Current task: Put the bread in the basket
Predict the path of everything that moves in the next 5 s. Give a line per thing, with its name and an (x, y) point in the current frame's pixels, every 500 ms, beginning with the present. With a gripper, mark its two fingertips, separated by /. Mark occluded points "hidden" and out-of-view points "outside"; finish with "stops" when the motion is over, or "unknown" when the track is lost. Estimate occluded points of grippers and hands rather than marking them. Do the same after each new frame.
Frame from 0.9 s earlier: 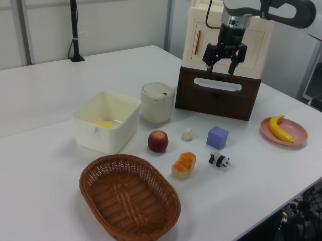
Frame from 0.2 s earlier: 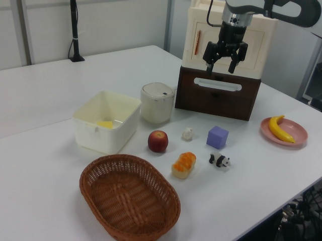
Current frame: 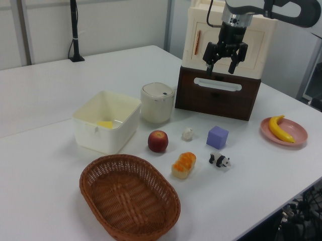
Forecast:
gripper: (230, 73)/(209, 74) (231, 74)/(210, 75) (232, 76)/(211, 78) (228, 81)/(207, 83) (226, 89)/(203, 89) (222, 104)/(197, 100) (207, 120)/(182, 115) (195, 139)/(169, 135) (196, 145)/(172, 142) (193, 158)/(168, 157) (199, 157)/(175, 157)

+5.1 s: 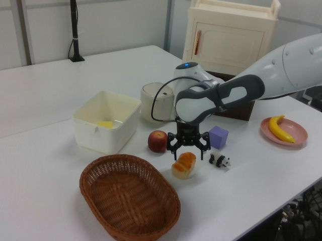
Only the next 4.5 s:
orange-topped bread roll: (184, 165) (188, 167) (185, 163) (165, 141) (140, 139) (125, 154) (109, 175) (105, 179) stops
gripper: (201, 159)/(177, 159) (198, 164)/(183, 165) (190, 162)/(187, 162) (172, 138)/(169, 138) (142, 128)/(138, 128) (127, 149)/(123, 150) (135, 154)/(115, 156) (144, 141)/(118, 148) (187, 105)/(166, 114) (222, 85)/(202, 90)

